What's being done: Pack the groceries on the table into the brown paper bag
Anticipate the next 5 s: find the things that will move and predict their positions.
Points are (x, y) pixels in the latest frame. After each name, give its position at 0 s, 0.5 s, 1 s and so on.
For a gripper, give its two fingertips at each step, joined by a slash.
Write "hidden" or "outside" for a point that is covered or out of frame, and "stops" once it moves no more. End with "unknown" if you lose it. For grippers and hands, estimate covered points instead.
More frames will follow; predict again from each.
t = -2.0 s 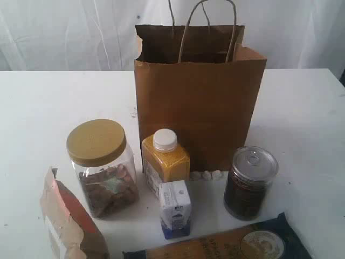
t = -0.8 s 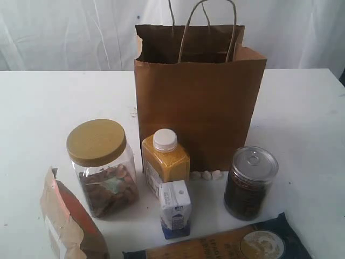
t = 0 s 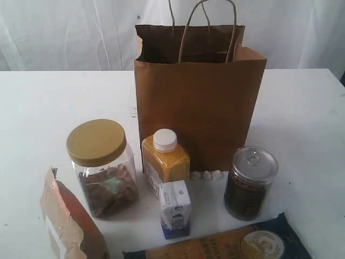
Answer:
dark can with silver lid: (250, 183) (250, 183) (250, 183) (250, 183) (250, 183) (250, 183) (250, 183) (251, 178) (255, 169) (263, 137) (286, 38)
robot's right gripper: outside (325, 154)/(325, 154) (299, 161)/(299, 161) (266, 159)/(282, 145) (240, 181)/(284, 148) (233, 180)/(279, 155) (228, 173)/(270, 151) (232, 179)/(272, 158) (235, 180)/(269, 162) (254, 147)/(296, 128) outside

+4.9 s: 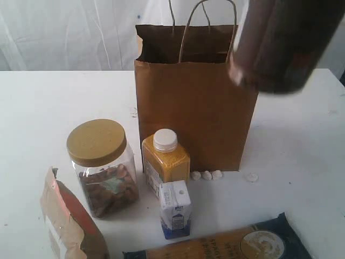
dark can with silver lid: (286, 38) hidden (201, 5) hidden hidden hidden (186, 55) (185, 63) (186, 65) hidden hidden
robot's right gripper: outside outside outside outside outside outside (166, 22)/(202, 16) (167, 35)/(203, 28) (167, 36)/(203, 29) (167, 49)/(206, 41) outside

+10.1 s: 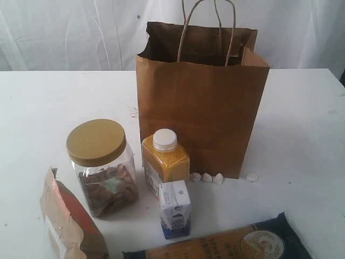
robot's left gripper: outside outside (16, 93)/(18, 94) (142, 117)/(143, 119) (181, 186)/(189, 196) (194, 192)/(225, 230) (140, 188)/(180, 200) (163, 185)/(205, 190) (158, 189)/(201, 192) (149, 188)/(193, 186) (159, 188)/(203, 184)

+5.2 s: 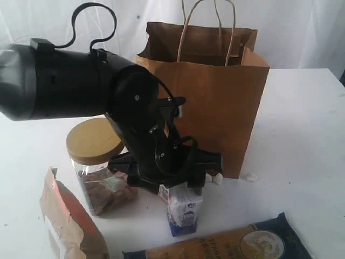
white and blue milk carton: (184, 208) (182, 209) (179, 211) (175, 212) (170, 193) (178, 112) hidden hidden (163, 53) (165, 54) hidden
robot's left gripper: (161, 191)/(205, 186) (169, 190)/(212, 185) (160, 199)/(203, 197) (162, 199)/(198, 200) (157, 170)/(195, 178) (158, 77)/(199, 86) outside outside/(199, 13) (155, 17)/(181, 42) (159, 22)/(184, 46) (154, 23)/(188, 57)

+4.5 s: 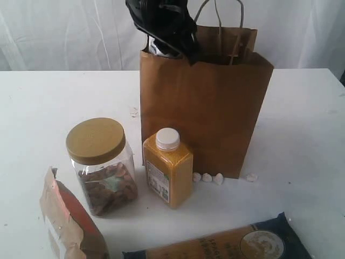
robot's left gripper: (158, 22)/(184, 46) (154, 23)/(188, 56) (151, 25)/(186, 59) outside outside (220, 149)/(264, 178) (212, 226)/outside (223, 154)/(204, 193) (208, 153)/(197, 194) (213, 146)/(197, 205) (202, 153)/(182, 196)

